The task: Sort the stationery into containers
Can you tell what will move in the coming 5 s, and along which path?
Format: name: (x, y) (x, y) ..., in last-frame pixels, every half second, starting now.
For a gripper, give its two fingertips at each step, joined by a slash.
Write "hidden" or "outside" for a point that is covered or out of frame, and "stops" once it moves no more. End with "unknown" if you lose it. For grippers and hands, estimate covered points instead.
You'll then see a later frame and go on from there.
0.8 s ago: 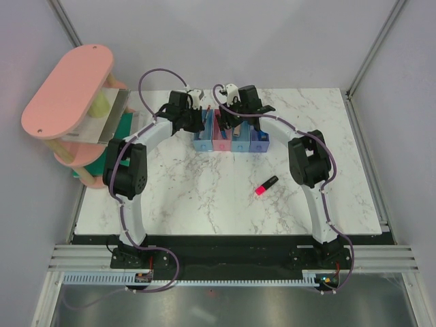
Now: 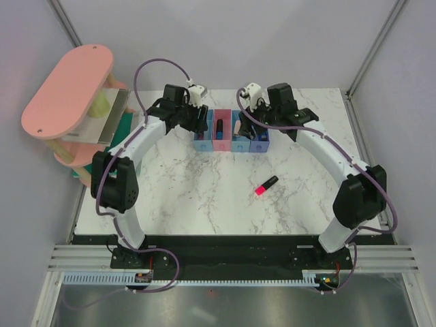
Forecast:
pink and black highlighter: (266, 185) (266, 185) (266, 185) (265, 185) (264, 184) (262, 184) (260, 183) (273, 179) (286, 174) stops
robot's left gripper: (196, 123)/(207, 129) (192, 128)/(205, 144) (183, 129)/(196, 147) (187, 126)/(199, 145) (187, 127)/(199, 145) (186, 126)/(199, 145) (185, 129)/(197, 147) (184, 130)/(196, 149) (183, 131)/(195, 150) stops
robot's right gripper: (239, 133)/(248, 124) (260, 176)/(276, 168) (262, 187)/(280, 184) (253, 191)/(269, 190) (253, 180)/(267, 177) (257, 183)/(264, 179) (258, 181)/(258, 181) (253, 176)/(253, 176) (260, 167)/(276, 158) (277, 177)/(295, 171) (284, 177)/(287, 176)

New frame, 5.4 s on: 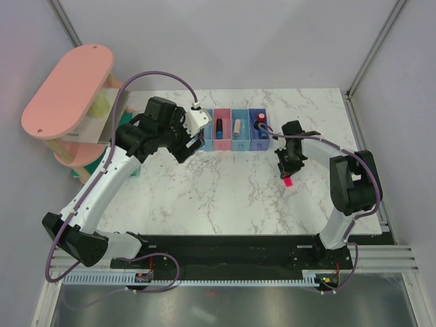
pink and black highlighter: (285, 174) (264, 140) (240, 117) (224, 115) (223, 127) (224, 129) (226, 133) stops
robot's left gripper: (181, 133)/(194, 152) (180, 133)/(193, 153) (173, 139)/(189, 159) (173, 139)/(189, 159) (174, 140)/(190, 159) (175, 139)/(191, 159) (177, 136)/(193, 156) (182, 130)/(199, 147) (174, 134)/(192, 146) (151, 128)/(170, 138) (146, 134)/(165, 144)
robot's right gripper: (285, 176)/(286, 176) (275, 149)/(278, 148) (236, 120)/(239, 119) (221, 116)/(224, 116) (221, 126)/(224, 125) (217, 127)/(223, 126) (217, 127)/(226, 124) (240, 114)/(257, 102) (277, 131)/(296, 122) (308, 136)/(326, 128) (316, 139)/(332, 131)

